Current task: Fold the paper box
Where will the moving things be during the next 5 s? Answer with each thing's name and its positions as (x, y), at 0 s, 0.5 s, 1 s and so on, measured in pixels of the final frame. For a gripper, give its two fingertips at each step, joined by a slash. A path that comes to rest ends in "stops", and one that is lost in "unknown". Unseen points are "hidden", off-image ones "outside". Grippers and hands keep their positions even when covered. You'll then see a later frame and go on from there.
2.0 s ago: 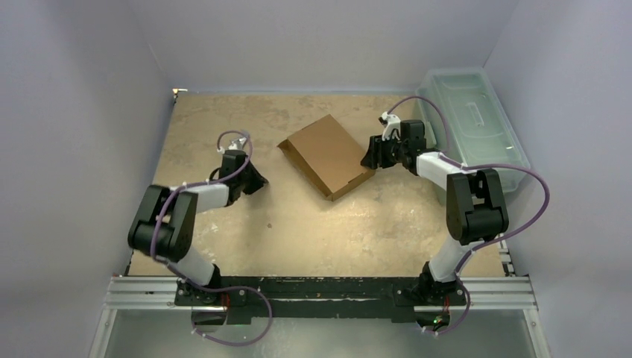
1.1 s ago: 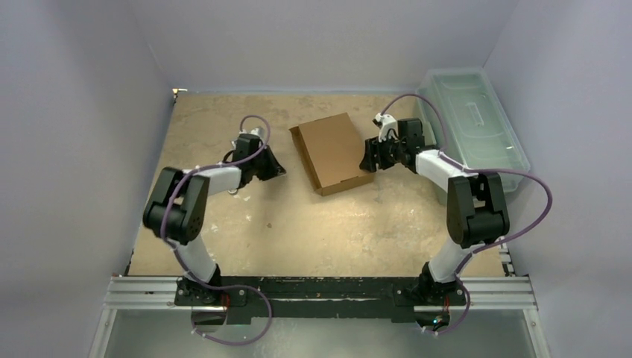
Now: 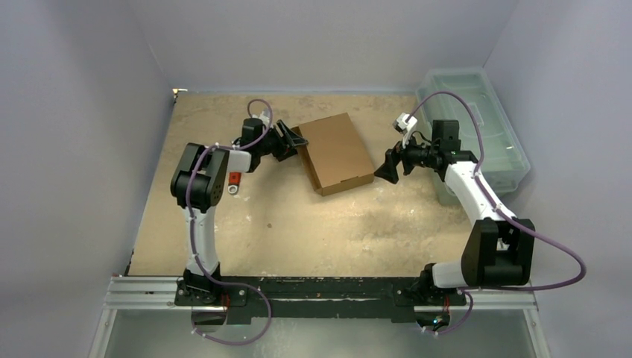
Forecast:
brown cardboard box: (334, 154) (337, 158) (338, 159) (340, 159) (340, 160) (342, 162) (340, 173) (339, 180) (339, 180) (339, 183) (331, 187)
robot's left gripper: (299, 150)/(307, 142) (303, 164)/(305, 162) (295, 178)/(305, 172) (294, 118)/(306, 118) (306, 127)/(309, 127) (308, 134)/(310, 134) (299, 173)/(301, 173) (272, 162)/(289, 158) (301, 124)/(313, 124) (308, 154)/(313, 153) (297, 180)/(301, 178)
robot's right gripper: (374, 172)/(388, 155) (374, 174)/(387, 158) (374, 177)/(385, 160) (375, 182)/(384, 160) (378, 190)/(378, 190) (374, 186)/(374, 186) (381, 179)/(381, 179) (379, 169)/(385, 156) (371, 219)/(368, 207) (349, 228)/(349, 228) (354, 206)/(354, 205)

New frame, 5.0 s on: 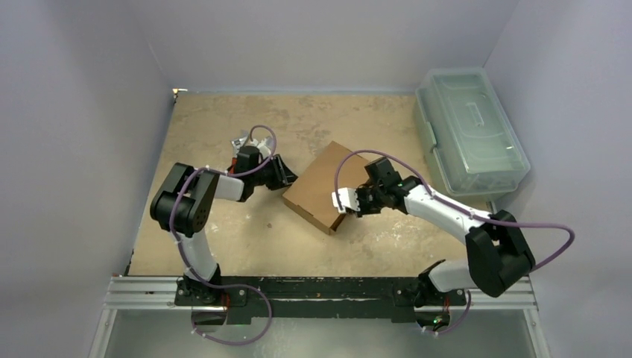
brown cardboard box: (331, 187) (330, 195) (333, 196) (337, 197) (338, 196) stops
robot's left gripper: (296, 181)/(300, 179) (296, 176)/(302, 173) (300, 182)/(302, 182) (303, 185)/(304, 185) (305, 189)/(306, 188) (303, 187)/(305, 186) (296, 152)/(302, 149) (319, 162)/(324, 159) (320, 163)/(326, 161) (304, 149)/(312, 146) (287, 190)/(295, 187)
robot's right gripper: (355, 209)/(354, 207) (354, 237)/(353, 236) (329, 239)/(329, 239) (345, 242)/(345, 242) (337, 247)/(337, 247) (342, 240)/(342, 240) (385, 205)/(385, 205) (392, 190)/(392, 190) (380, 175)/(380, 175) (384, 162)/(385, 162) (383, 200)/(383, 199)

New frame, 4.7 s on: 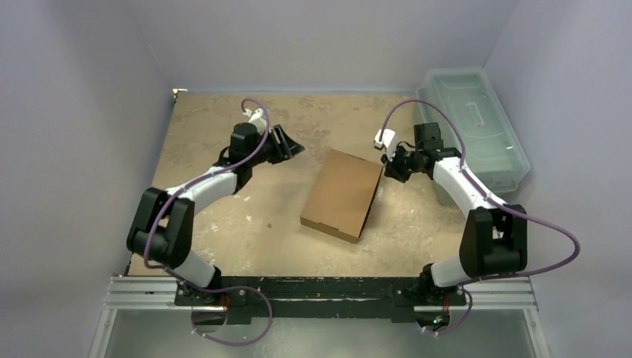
robot's left gripper: (294, 151)/(303, 148) (303, 201)/(310, 199) (296, 188)/(305, 186) (297, 209)/(304, 207) (296, 208)/(306, 205) (287, 214)/(297, 211) (291, 218)/(301, 215) (295, 217)/(307, 215) (286, 213)/(306, 210) (292, 203)/(310, 198) (293, 202)/(311, 197)
robot's right gripper: (384, 174)/(384, 173) (373, 202)/(373, 202) (380, 186)/(380, 184) (375, 216)/(375, 214) (372, 209)/(373, 206) (381, 228)/(380, 226) (369, 231)/(368, 231) (369, 231)/(369, 230) (368, 205)/(369, 194) (362, 192)/(376, 180) (356, 182)/(370, 180)

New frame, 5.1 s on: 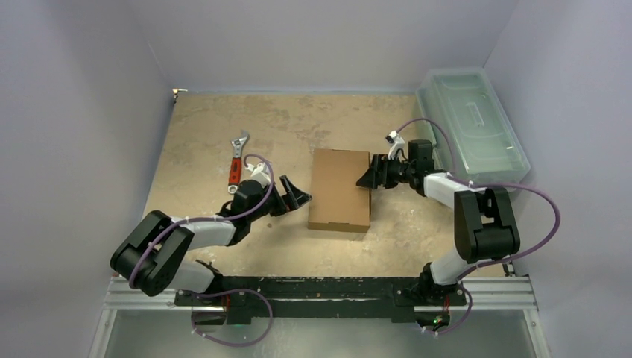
robot's right gripper: (356, 183)/(368, 181) (360, 184)/(365, 185) (362, 183)/(365, 184) (360, 183)/(364, 184) (358, 184)/(365, 184) (357, 185)/(366, 184) (356, 185)/(365, 185) (354, 187)/(363, 186) (352, 188)/(361, 187) stops

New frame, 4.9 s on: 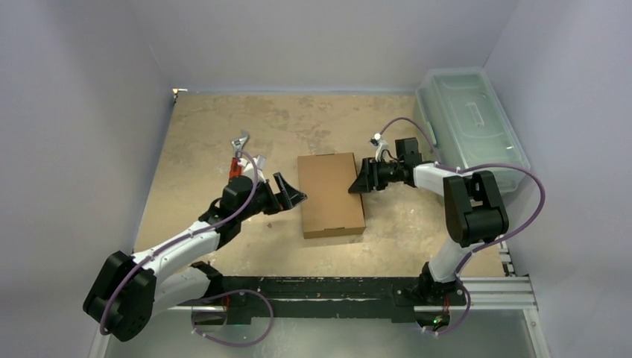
brown cardboard box: (331, 195) (325, 199) (323, 200) (321, 200) (320, 200) (319, 191) (317, 186) (309, 196) (316, 206) (314, 211) (320, 207)
robot's left gripper: (288, 200)/(305, 196) (287, 206)/(303, 201) (288, 208)/(300, 204) (288, 208)/(299, 205) (291, 208)/(298, 206) (293, 205)/(299, 202) (297, 202)/(303, 200) (292, 201)/(298, 198) (289, 203)/(295, 201) (291, 203)/(297, 201) (281, 194)/(289, 191)
robot's right gripper: (349, 190)/(357, 188) (342, 194)/(350, 191) (341, 194)/(349, 192) (341, 194)/(347, 192) (341, 192)/(346, 190) (338, 185)/(344, 181) (323, 171)/(329, 162) (297, 199)/(300, 186) (304, 214)/(304, 201) (299, 216)/(295, 204) (336, 204)/(335, 190)

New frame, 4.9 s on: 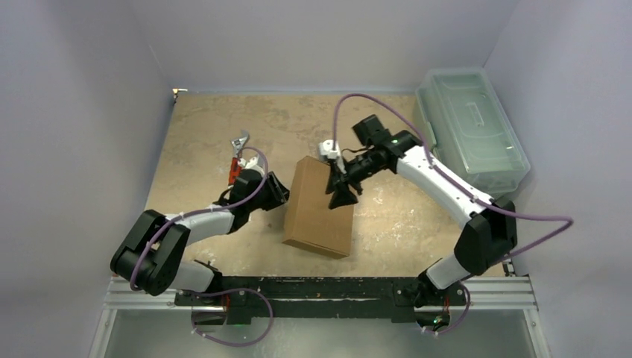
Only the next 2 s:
robot's left gripper: (285, 197)/(293, 194) (262, 188)/(275, 185) (246, 154)/(272, 153) (244, 151)/(271, 153) (249, 153)/(274, 157)
robot's right gripper: (328, 207)/(325, 194) (351, 190)/(352, 173) (386, 160)/(405, 139) (408, 141)/(438, 123) (412, 143)/(444, 129)

